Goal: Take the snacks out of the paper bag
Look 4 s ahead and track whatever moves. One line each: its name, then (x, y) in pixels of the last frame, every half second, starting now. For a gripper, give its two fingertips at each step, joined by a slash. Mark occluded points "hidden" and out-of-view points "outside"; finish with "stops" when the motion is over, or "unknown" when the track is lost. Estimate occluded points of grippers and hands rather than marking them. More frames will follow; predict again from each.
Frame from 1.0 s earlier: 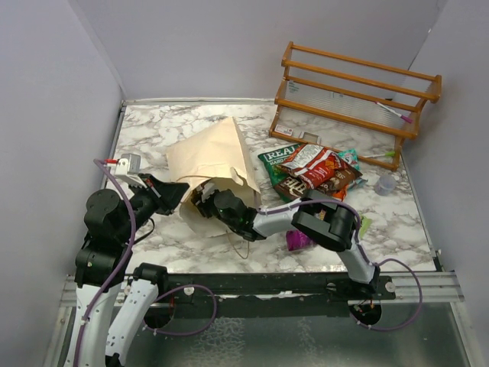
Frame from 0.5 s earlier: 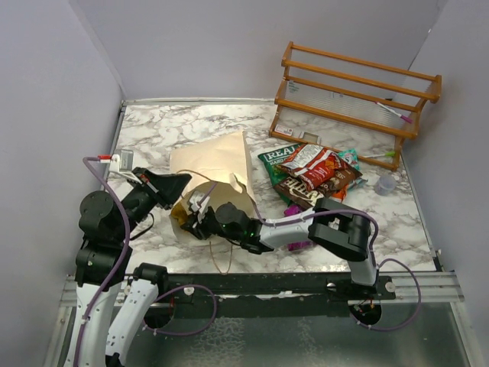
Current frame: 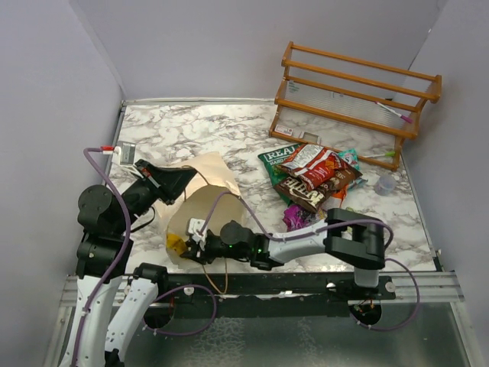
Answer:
paper bag: (199, 206) (189, 200) (186, 203) (204, 208) (193, 212) stops
yellow snack packet: (176, 244) (190, 229) (260, 162) (313, 163) (321, 165) (312, 171) stops
robot's left gripper: (195, 168)/(195, 168) (185, 169)/(186, 169) (177, 141)/(177, 141) (173, 142)/(173, 142) (149, 160)/(150, 160) (122, 161)/(148, 153) (92, 143)/(128, 133) (65, 147)/(103, 140) (61, 149)/(99, 142)
robot's right gripper: (180, 254)/(182, 247) (193, 243)/(194, 234) (255, 176)/(262, 170) (309, 179)/(316, 178) (314, 182)/(321, 182) (306, 180)/(326, 180) (323, 145)/(353, 144) (390, 127)/(427, 118) (407, 126)/(446, 119)

